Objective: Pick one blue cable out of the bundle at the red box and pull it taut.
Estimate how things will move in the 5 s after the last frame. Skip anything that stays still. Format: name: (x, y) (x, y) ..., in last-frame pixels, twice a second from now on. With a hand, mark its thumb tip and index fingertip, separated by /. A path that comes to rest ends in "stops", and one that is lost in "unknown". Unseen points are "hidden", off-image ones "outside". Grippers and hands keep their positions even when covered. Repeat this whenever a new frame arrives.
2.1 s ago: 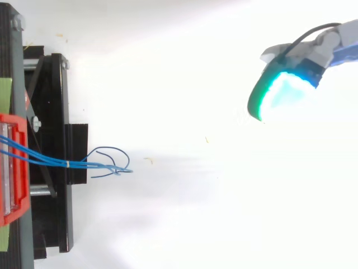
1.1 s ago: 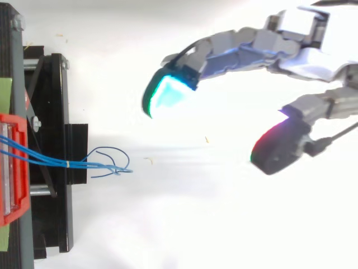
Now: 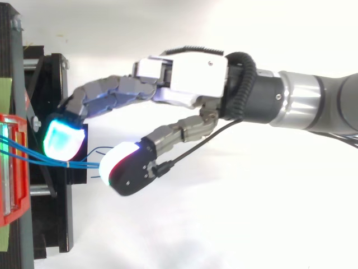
blue cable bundle: (72, 164) (72, 164) (72, 166) (72, 170) (72, 174) (73, 177) stops
robot hand: (106, 182)/(59, 160) (99, 197)/(58, 175) (92, 204)/(58, 184) (85, 196)/(61, 185) (83, 195)/(64, 187) (88, 202)/(64, 190) (88, 201)/(65, 186) (84, 190)/(66, 174) (82, 203)/(63, 184) (80, 215)/(60, 198) (77, 214)/(61, 202)

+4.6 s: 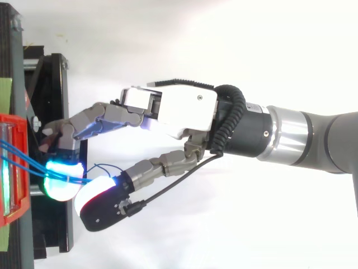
blue cable bundle: (72, 179) (72, 180) (71, 185) (72, 186) (75, 185) (75, 182) (79, 178) (83, 175) (89, 173) stops
robot hand: (79, 217)/(60, 201) (76, 214)/(61, 202) (71, 220)/(60, 210) (76, 225)/(63, 211) (72, 219)/(61, 210) (64, 213)/(59, 208) (67, 210)/(65, 204) (74, 208)/(72, 201) (81, 208)/(80, 201) (82, 213)/(80, 201) (90, 220)/(84, 200)

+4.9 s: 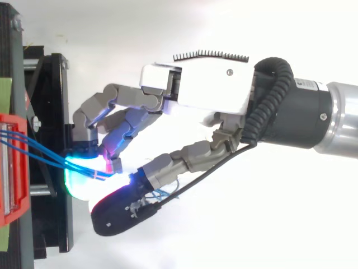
robot hand: (91, 220)/(84, 200) (90, 218)/(86, 199) (91, 217)/(87, 199) (96, 219)/(88, 198) (86, 212)/(88, 198) (88, 214)/(88, 198) (99, 226)/(91, 199) (86, 210)/(91, 199) (94, 221)/(91, 200) (89, 217)/(91, 200) (88, 214)/(91, 200)

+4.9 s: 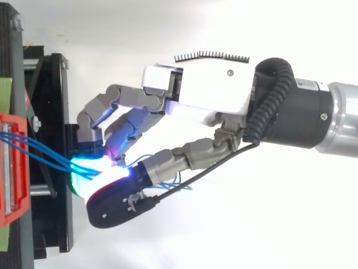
robot hand: (85, 211)/(91, 200) (102, 226)/(89, 200) (89, 215)/(86, 201) (92, 217)/(87, 200) (91, 217)/(87, 200) (87, 209)/(90, 200) (90, 215)/(89, 201) (102, 228)/(91, 201) (87, 209)/(89, 201) (97, 224)/(89, 201) (90, 214)/(89, 201)

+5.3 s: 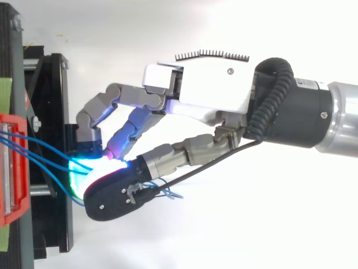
robot hand: (83, 204)/(88, 201) (98, 223)/(88, 201) (90, 212)/(89, 201) (84, 206)/(89, 201) (91, 219)/(88, 201) (91, 218)/(91, 201) (84, 205)/(91, 200) (83, 202)/(91, 200) (89, 214)/(90, 201) (84, 206)/(90, 201) (80, 201)/(92, 201)

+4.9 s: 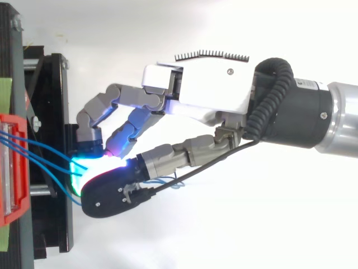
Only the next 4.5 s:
robot hand: (80, 200)/(91, 201) (82, 205)/(93, 201) (84, 210)/(95, 201) (96, 223)/(94, 201) (92, 217)/(94, 201) (83, 207)/(94, 201) (91, 219)/(94, 202) (107, 235)/(93, 202) (88, 217)/(92, 202) (84, 213)/(93, 203)

